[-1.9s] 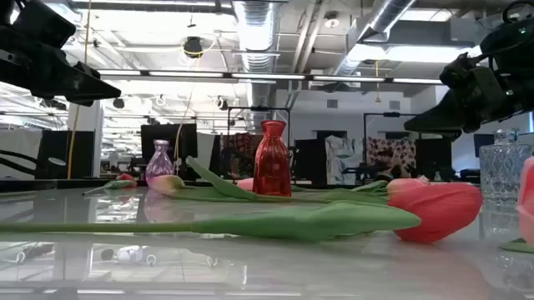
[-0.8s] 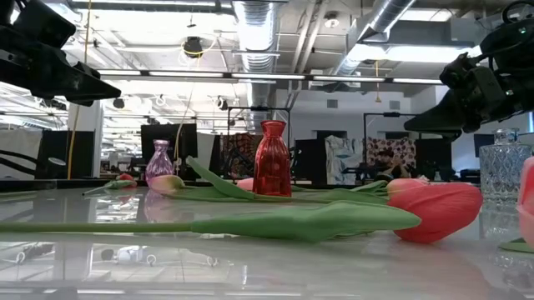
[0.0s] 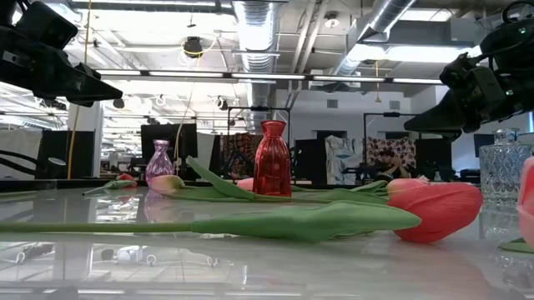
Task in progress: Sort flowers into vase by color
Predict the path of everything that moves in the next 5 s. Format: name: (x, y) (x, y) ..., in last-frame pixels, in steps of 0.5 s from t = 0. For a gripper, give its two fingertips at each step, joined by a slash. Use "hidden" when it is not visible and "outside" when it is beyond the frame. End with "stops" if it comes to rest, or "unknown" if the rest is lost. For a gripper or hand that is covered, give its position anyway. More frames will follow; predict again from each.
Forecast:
red tulip: (377, 187) (377, 187) (377, 187) (377, 187) (377, 187) (377, 187) (377, 186) (379, 185) (380, 183) (369, 167) (324, 122)
robot's left gripper: (120, 98)/(113, 95) (120, 98)/(113, 95) (127, 93)/(125, 85) (133, 70)/(131, 61) (156, 86)/(155, 79) (164, 82)/(163, 75) (164, 83)/(163, 75) (164, 83)/(163, 76) (164, 82)/(163, 74) (167, 53)/(165, 43) (187, 72)/(189, 62)
robot's right gripper: (405, 129)/(405, 131) (405, 129)/(405, 131) (404, 130)/(404, 131) (400, 111)/(400, 112) (383, 102)/(384, 104) (363, 141)/(365, 142) (369, 179)/(368, 178) (379, 192)/(376, 190) (378, 191)/(378, 191) (370, 175)/(370, 175) (316, 122)/(316, 121)

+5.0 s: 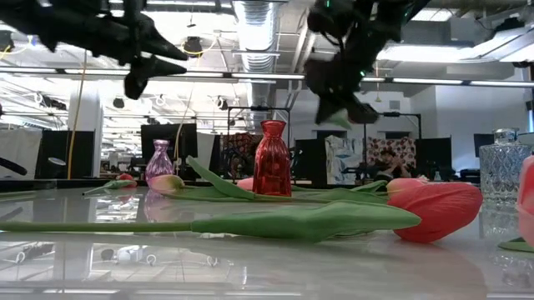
red tulip: (324, 122) (284, 84) (272, 80) (265, 77) (260, 78) (257, 74) (248, 71) (203, 64) (186, 69) (175, 77) (171, 88)
robot's left gripper: (187, 72)/(189, 62) (241, 78)/(243, 67) (263, 84)/(265, 73) (264, 80)/(266, 70) (264, 75)/(264, 75) (264, 77)/(264, 77) (247, 75)/(247, 75) (199, 64)/(199, 64) (178, 76)/(178, 76) (180, 86)/(180, 86) (169, 93)/(169, 93)
robot's right gripper: (316, 122)/(316, 121) (286, 83)/(285, 82) (280, 80)/(280, 79) (275, 76)/(275, 75) (270, 74)/(269, 73) (270, 80)/(263, 65) (279, 77)/(277, 61) (304, 92)/(304, 89) (298, 85)/(298, 83) stops

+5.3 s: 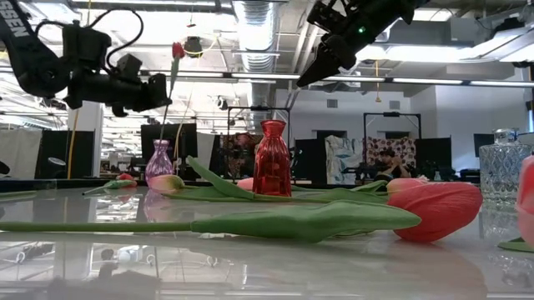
red tulip: (169, 94) (172, 105) (174, 115) stops
red tulip: (113, 184) (113, 184) (113, 184) (113, 184) (113, 184) (113, 184) (113, 184) (114, 184) (117, 173) (125, 145) (132, 117)
robot's left gripper: (172, 103)/(172, 103) (173, 108)/(174, 108) (172, 120)/(176, 118) (167, 116)/(172, 113) (150, 122)/(155, 116) (115, 147)/(124, 145) (101, 175)/(112, 176) (103, 188)/(114, 189) (106, 190)/(107, 190) (111, 175)/(111, 175) (125, 127)/(125, 127)
robot's right gripper: (297, 84)/(298, 83) (298, 85)/(298, 84) (298, 85)/(298, 84) (298, 85)/(298, 84) (298, 85)/(298, 84) (300, 87)/(300, 86) (308, 95)/(307, 94) (321, 107)/(319, 105) (321, 107)/(319, 105) (326, 109)/(324, 108) (326, 109)/(323, 107)

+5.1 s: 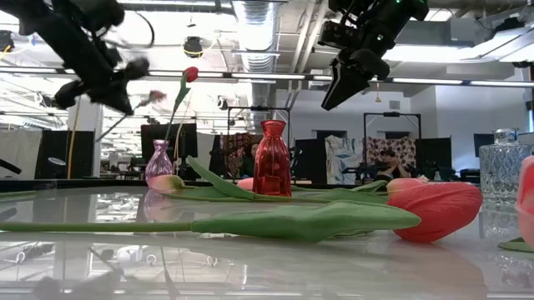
red tulip: (133, 112) (151, 59) (156, 36) (157, 44) (158, 59) (160, 72) (162, 81) (164, 90) (169, 99) (174, 107) (177, 110)
robot's left gripper: (132, 115)/(132, 115) (155, 63)/(155, 63) (159, 47)/(159, 47) (157, 52)/(157, 52) (155, 69)/(155, 69) (163, 83)/(163, 83) (161, 84)/(161, 84) (167, 95)/(167, 95) (170, 107)/(170, 107) (172, 112)/(173, 112) (170, 119)/(175, 116)
robot's right gripper: (325, 108)/(323, 107) (325, 108)/(323, 107) (313, 100)/(312, 99) stops

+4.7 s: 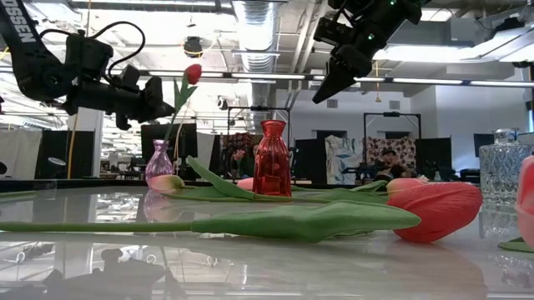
robot's left gripper: (172, 114)/(175, 112) (166, 114)/(172, 110) (162, 107)/(166, 101) (179, 101)/(179, 92) (175, 86)/(169, 78) (144, 59)/(129, 45) (147, 56)/(128, 39) (178, 140)/(154, 130) (181, 184)/(161, 183) (173, 200)/(154, 201) (156, 215)/(132, 219)
robot's right gripper: (314, 101)/(314, 101) (314, 102)/(314, 101) (314, 101)/(314, 101) (313, 99)/(313, 99) (361, 111)/(359, 115) (399, 84)/(394, 93) (419, 74)/(409, 85) (481, 51)/(457, 66) (500, 42)/(470, 58) (488, 44)/(462, 59) (475, 45)/(452, 58)

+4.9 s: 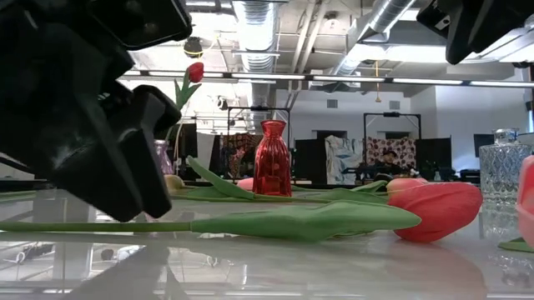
pinkish-red tulip: (271, 219) (271, 219) (274, 222) (223, 139) (172, 57) (165, 5) (191, 4) (231, 4) (241, 4) (251, 4) (255, 4)
robot's left gripper: (160, 211)/(136, 213) (149, 226)/(123, 233) (103, 244)/(102, 245) (193, 126)/(193, 126) outside outside outside outside outside outside outside
robot's right gripper: (480, 46)/(455, 59) (472, 45)/(450, 58) (472, 45)/(449, 58) (472, 45)/(450, 58) (443, 57)/(425, 66) outside outside outside outside outside outside

